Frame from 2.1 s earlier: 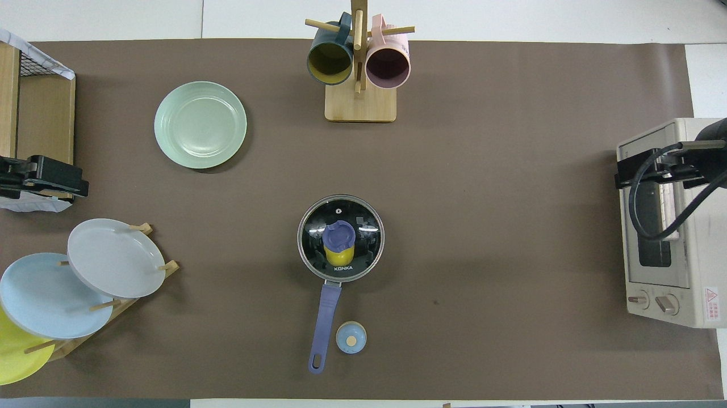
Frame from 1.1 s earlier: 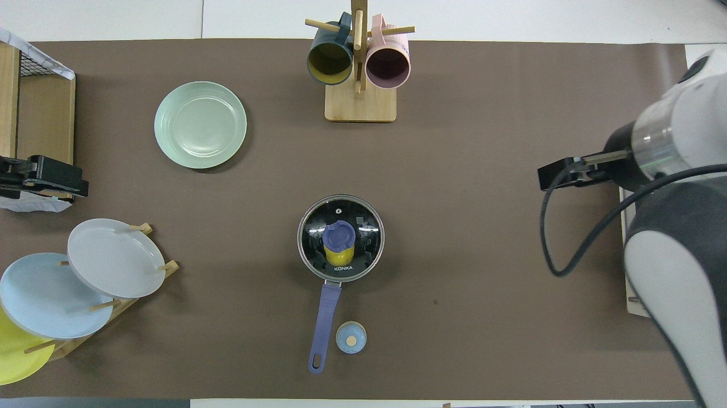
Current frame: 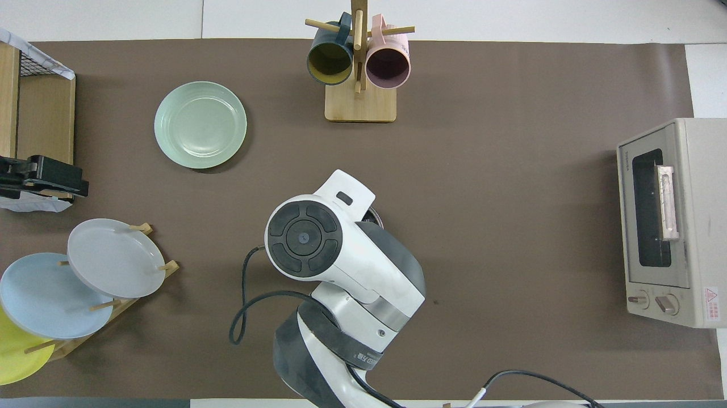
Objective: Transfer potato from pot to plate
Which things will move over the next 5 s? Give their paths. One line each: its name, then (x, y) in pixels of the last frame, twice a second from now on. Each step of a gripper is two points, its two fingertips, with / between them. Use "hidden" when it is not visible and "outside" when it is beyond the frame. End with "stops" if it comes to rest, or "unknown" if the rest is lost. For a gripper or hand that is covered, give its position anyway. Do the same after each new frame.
glass lid with blue knob: (341, 238) (341, 238) (341, 237) (349, 229) (399, 201) (478, 191) (529, 209) (537, 222) stops
robot's left gripper: (80, 187)/(15, 190) (80, 187)/(15, 190) (80, 187)/(15, 190) (80, 187)/(15, 190) (82, 188)/(17, 190) (114, 190)/(50, 194) (240, 200)/(182, 211) (317, 220)/(270, 230) (350, 220)/(307, 230) (359, 228)/(318, 237) (356, 236)/(315, 242)
robot's right gripper: (351, 229)/(303, 237) (358, 228)/(314, 238) (359, 227)/(324, 235) (356, 227)/(326, 234) (409, 184)/(378, 195) (514, 169)/(484, 182) (550, 198)/(522, 209) (551, 211)/(525, 222) (562, 205)/(524, 221) (609, 172)/(559, 188) (664, 181)/(601, 187)

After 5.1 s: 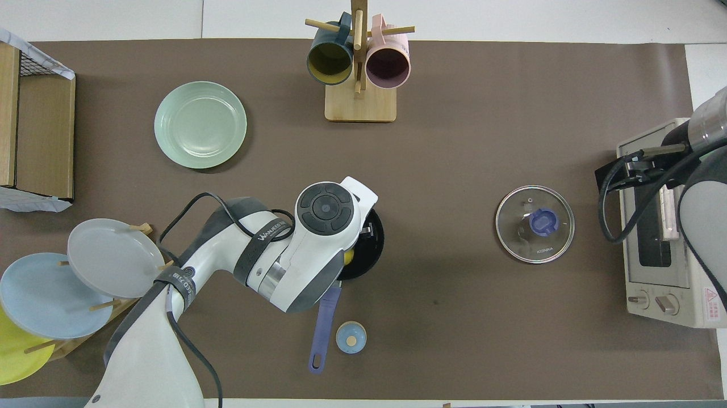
yellow potato: (338, 245) (338, 245) (338, 245) (333, 242) (272, 201) (198, 144) (189, 122) (190, 118) (198, 117) stops
robot's left gripper: (356, 236)/(315, 242) (356, 239)/(316, 246) (348, 240)/(323, 245) (337, 228)/(311, 234) (248, 168)/(217, 176) (193, 127)/(165, 131) (197, 116)/(172, 118) (199, 113)/(175, 115) (195, 105)/(153, 107) (108, 113)/(51, 118) (79, 184)/(16, 190)
robot's right gripper: (666, 181)/(603, 188) (678, 192)/(612, 197) (691, 200)/(625, 203) (697, 187)/(631, 190) (694, 188)/(628, 190) (690, 187)/(625, 190) (690, 186)/(625, 189) (694, 186)/(628, 188) (705, 184)/(640, 185) stops

